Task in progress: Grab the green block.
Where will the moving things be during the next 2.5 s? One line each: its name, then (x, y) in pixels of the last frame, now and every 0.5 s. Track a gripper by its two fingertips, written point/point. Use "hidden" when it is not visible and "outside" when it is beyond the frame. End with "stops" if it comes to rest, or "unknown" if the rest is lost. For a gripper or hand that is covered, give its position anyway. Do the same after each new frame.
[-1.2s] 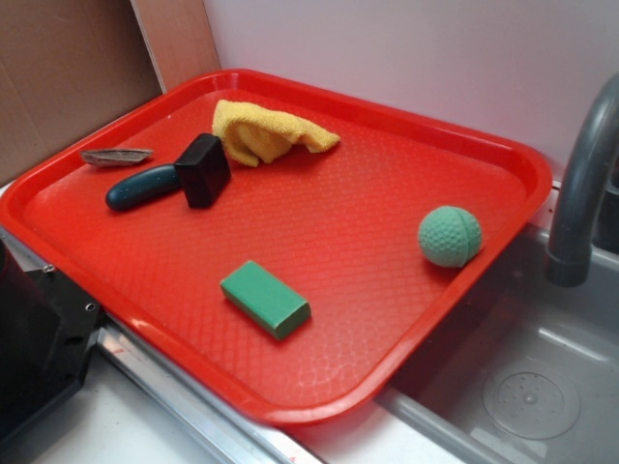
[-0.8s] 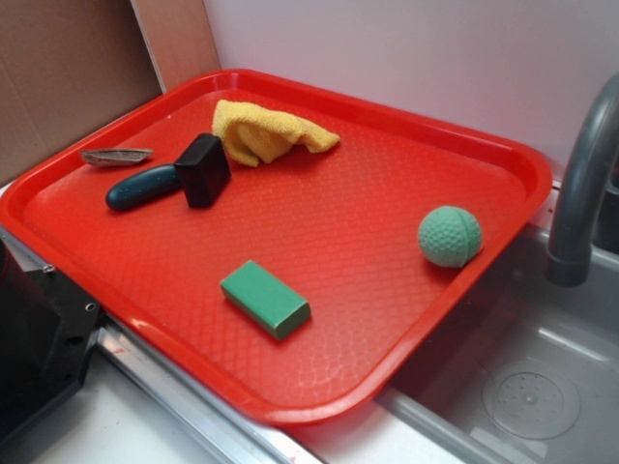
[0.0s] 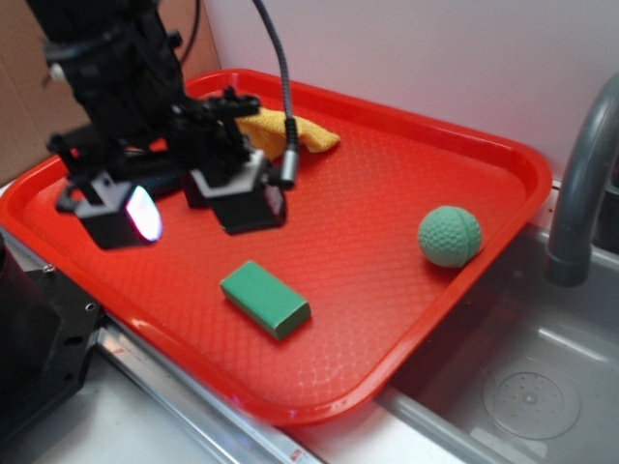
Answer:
green block: (265, 299) (266, 299) (269, 303) (239, 269) (186, 211) (111, 41)
robot's right gripper: (155, 236)/(252, 225) (235, 283)/(323, 255) (241, 324)/(327, 307) (246, 332)/(312, 325) (194, 200)/(245, 205) (117, 3)/(159, 2)

